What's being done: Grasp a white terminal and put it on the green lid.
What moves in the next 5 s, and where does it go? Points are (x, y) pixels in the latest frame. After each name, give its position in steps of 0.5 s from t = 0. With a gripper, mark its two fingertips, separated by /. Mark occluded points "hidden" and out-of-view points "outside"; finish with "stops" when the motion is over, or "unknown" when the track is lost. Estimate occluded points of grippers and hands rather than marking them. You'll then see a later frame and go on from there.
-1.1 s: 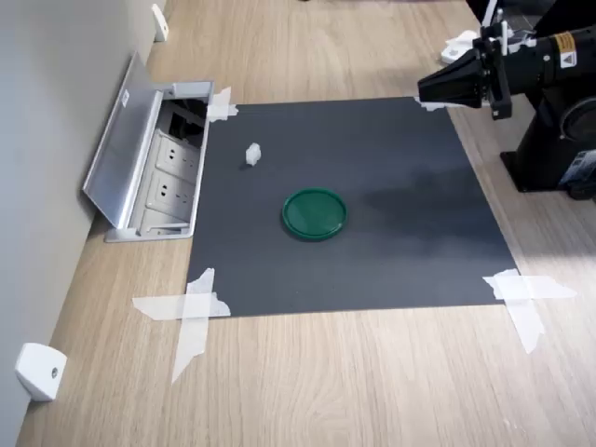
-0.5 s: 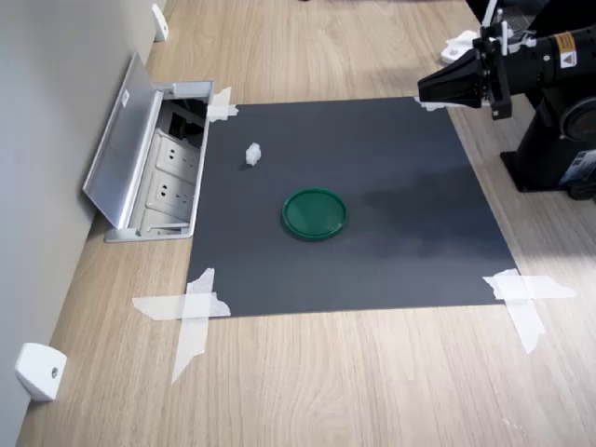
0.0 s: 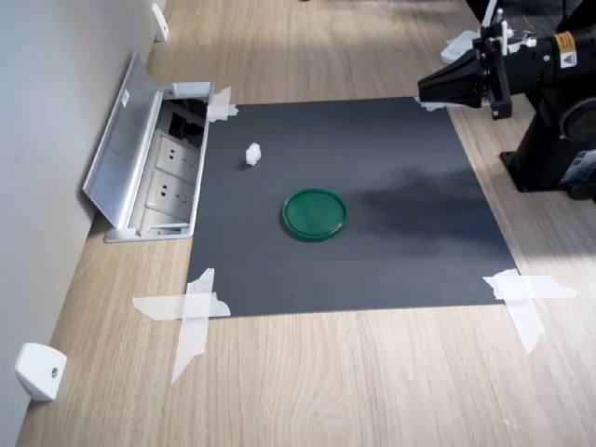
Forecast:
white terminal: (253, 154) (253, 154) (253, 154) (253, 154) (253, 154) (253, 154) (253, 154) (253, 154) (257, 151) (282, 146) (321, 193)
gripper: (422, 94)/(422, 94) (422, 94)/(422, 94) (423, 91)/(423, 91) (394, 71)/(394, 71) (345, 104)/(345, 103) (299, 120)/(283, 103) (270, 142)/(245, 127) (273, 160)/(245, 151) (259, 158)/(254, 155) (295, 149)/(291, 145) (326, 193)/(321, 190)

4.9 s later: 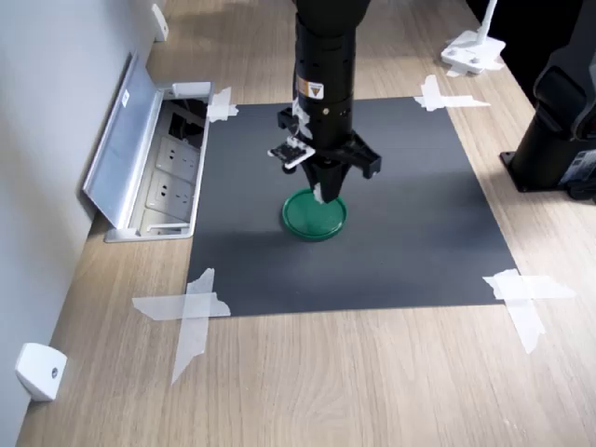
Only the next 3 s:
white terminal: (321, 192) (319, 197) (316, 202) stops
gripper: (328, 192)/(323, 188) (321, 203)/(317, 199) (323, 205)/(312, 196) (323, 213)/(297, 182) (309, 95)/(308, 92) (393, 52)/(393, 52) (424, 104)/(424, 104)

